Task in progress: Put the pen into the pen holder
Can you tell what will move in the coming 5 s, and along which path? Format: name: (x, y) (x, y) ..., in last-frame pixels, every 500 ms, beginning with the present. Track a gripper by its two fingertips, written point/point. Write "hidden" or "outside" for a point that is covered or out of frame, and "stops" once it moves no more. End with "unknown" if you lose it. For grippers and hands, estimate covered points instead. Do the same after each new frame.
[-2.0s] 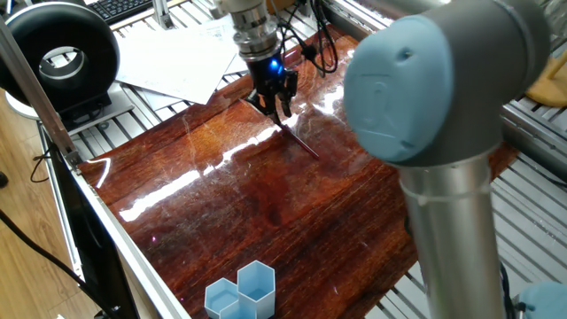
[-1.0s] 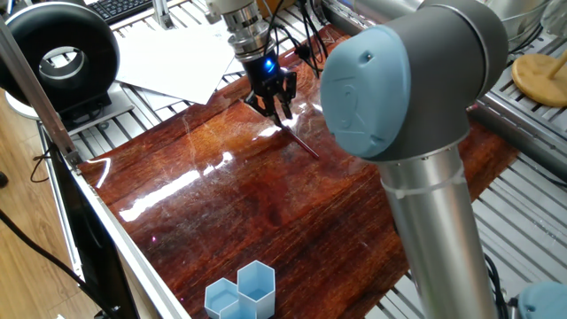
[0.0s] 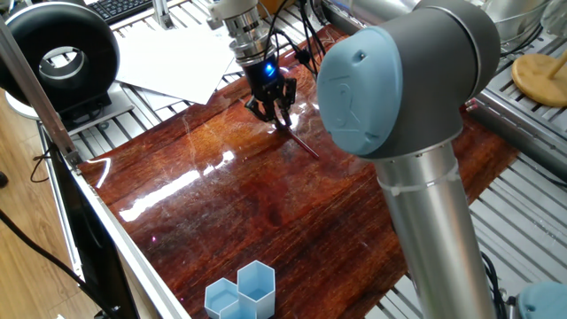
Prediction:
red pencil: (292, 136) (292, 135) (293, 131) (298, 119) (301, 111) (293, 109) (300, 104) (330, 88) (323, 87) (312, 90) (321, 86)
gripper: (280, 130)/(289, 124) (282, 127)/(284, 126) (282, 123)/(282, 122) (290, 108)/(290, 108) (296, 100)/(297, 100) (279, 101)/(280, 100) (286, 98)/(287, 98) (324, 80)/(324, 80) (314, 83)/(314, 83) (299, 84)/(300, 83) (311, 80)/(311, 80)

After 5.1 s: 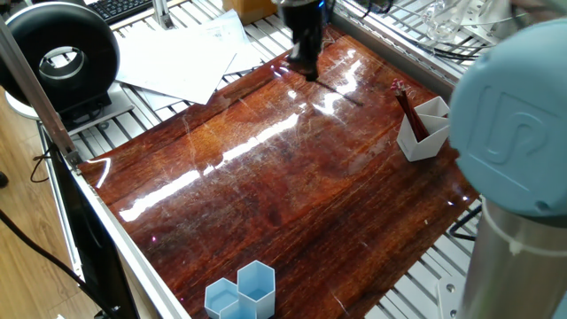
red pencil: (324, 85) (358, 59) (364, 49) (381, 41) (398, 31) (401, 23) (400, 20) (397, 27) (392, 38) (394, 44) (393, 49)
gripper: (313, 79)/(313, 78) (348, 54)/(349, 54) (354, 46)/(355, 45) (359, 33)/(359, 33) (386, 21)/(386, 21) (390, 16)/(390, 16) (390, 10)/(391, 9) (388, 15)/(389, 15) (382, 28)/(382, 28) (387, 37)/(387, 37) (382, 35)/(383, 34)

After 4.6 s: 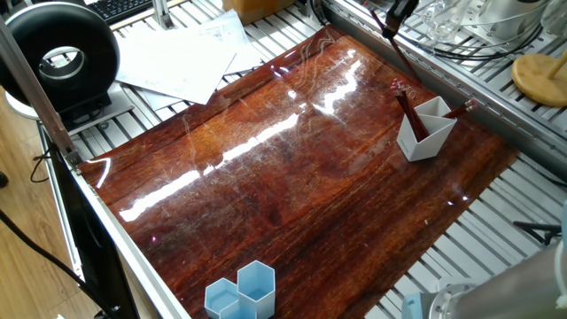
red pencil: (394, 44) (392, 50) (391, 55) (391, 69) (393, 79) (395, 81) (396, 81) (402, 85) stops
gripper: (386, 37)/(386, 37) (381, 34)/(381, 34) (380, 40)/(381, 40) (386, 61)/(386, 61) (388, 72)/(388, 72) (389, 74)/(390, 74) (390, 73)/(390, 73) (396, 73)/(396, 73) (401, 79)/(401, 78) stops

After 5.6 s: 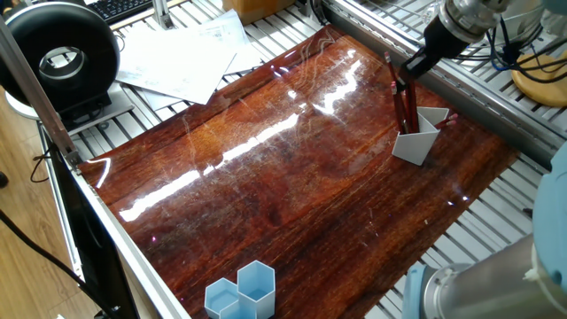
red pencil: (400, 92) (398, 103) (391, 115) stops
gripper: (396, 88)/(396, 87) (398, 95)/(404, 92) (402, 101)/(410, 96) (410, 100)/(417, 95) (420, 87)/(424, 84) (441, 77)/(441, 77) (440, 71)/(440, 71) (434, 73)/(434, 73) (432, 76)/(432, 76) (424, 69)/(425, 67) (389, 60)/(389, 60)

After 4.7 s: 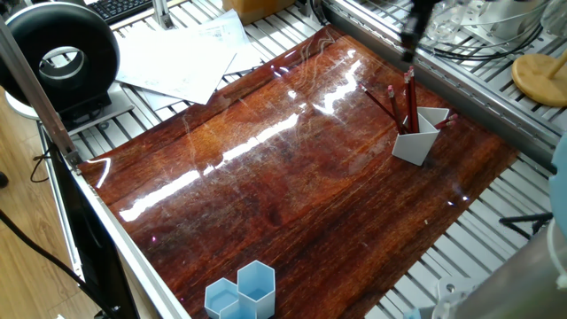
gripper: (409, 63)/(410, 61) (389, 61)/(390, 61) (392, 59)/(392, 59) (369, 52)/(369, 52) (328, 55)/(328, 54) (323, 61)/(323, 61) (322, 62)/(322, 62) (317, 62)/(317, 61) (327, 69)/(327, 69) (338, 81)/(338, 81) (344, 92)/(344, 92)

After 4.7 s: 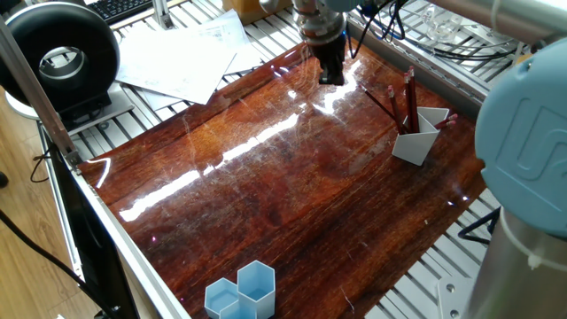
red pencil: (391, 115) (391, 115) (391, 115) (393, 114) (394, 113) (393, 114) (385, 119) (378, 123) stops
gripper: (339, 84)/(339, 84) (347, 96)/(347, 96) (351, 99)/(351, 99) (364, 103)/(364, 102) (375, 102)/(375, 102) (379, 99)/(379, 99) (380, 92)/(380, 91) (371, 97)/(375, 88) (361, 108)/(368, 93) (363, 113)/(371, 98) (369, 113)/(378, 96)

